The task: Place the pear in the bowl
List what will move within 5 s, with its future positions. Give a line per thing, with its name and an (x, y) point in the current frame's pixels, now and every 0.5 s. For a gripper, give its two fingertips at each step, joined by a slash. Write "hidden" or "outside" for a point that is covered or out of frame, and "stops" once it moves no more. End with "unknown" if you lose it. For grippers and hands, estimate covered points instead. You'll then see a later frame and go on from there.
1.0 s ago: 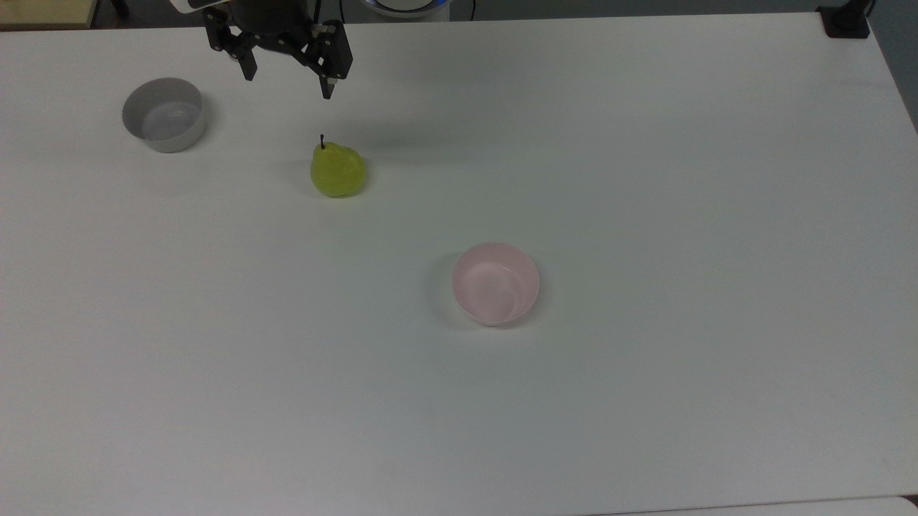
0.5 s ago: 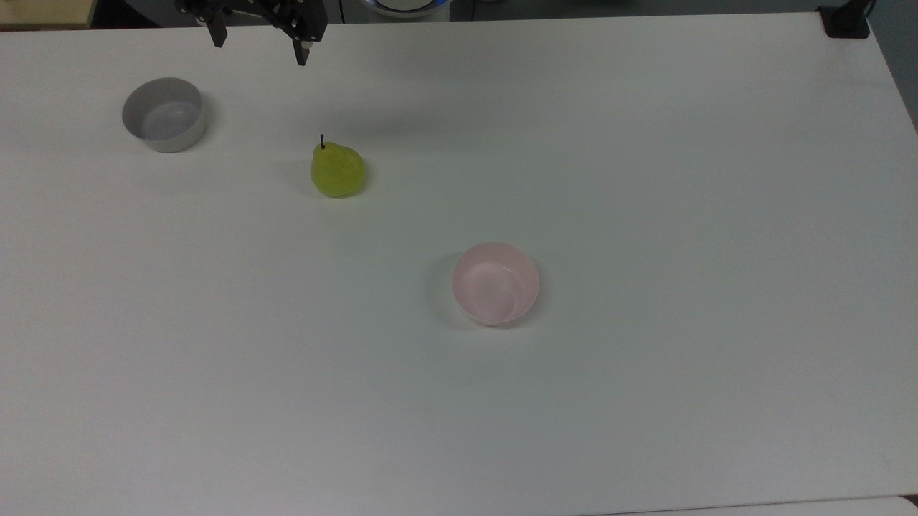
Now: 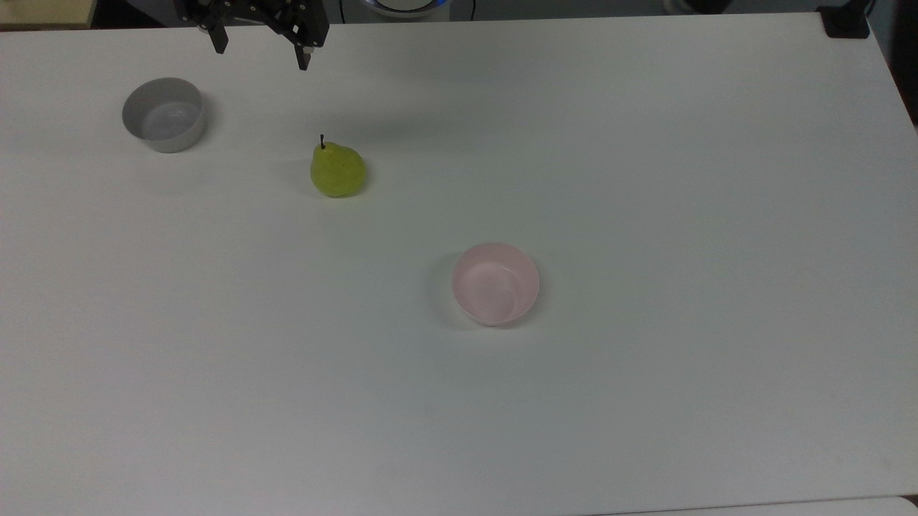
green pear: (339, 169) (339, 169) (339, 169) (339, 169) (339, 169) (338, 169) (335, 169) (330, 169) (314, 146) (315, 124) (439, 194)
black robot gripper: (221, 53)/(304, 69) (220, 57)/(304, 69) (233, 60)/(317, 69) (271, 79)/(353, 83) (290, 104)/(367, 106) (289, 148)/(359, 150) (296, 174)/(361, 174) (300, 177)/(358, 176) (282, 154)/(346, 154) (281, 133)/(352, 133) (406, 204)/(472, 197)

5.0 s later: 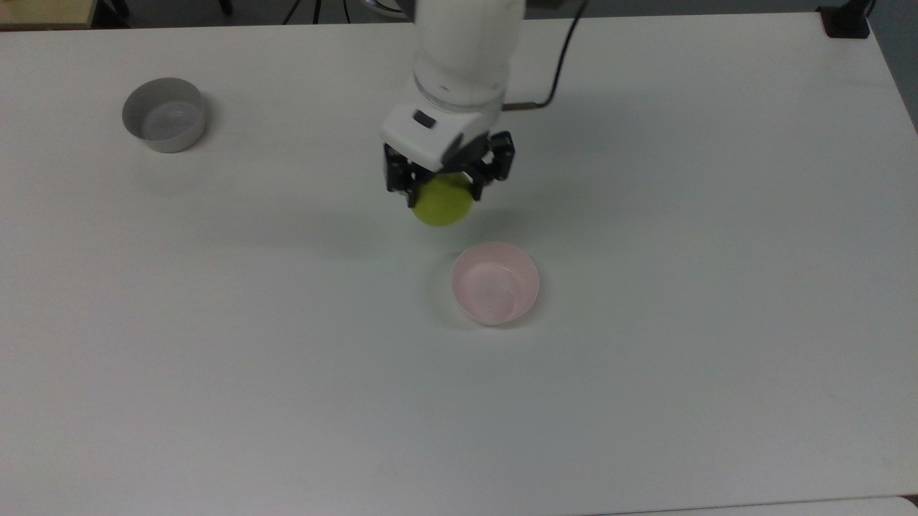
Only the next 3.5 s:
green pear: (443, 196) (479, 237) (496, 276) (497, 285) stops
black robot gripper: (410, 206)/(476, 199) (447, 245)/(513, 241) (466, 283)/(529, 280) (467, 288)/(529, 285) (464, 285)/(533, 283) (402, 219)/(479, 224) (297, 111)/(378, 122) (242, 54)/(326, 69)

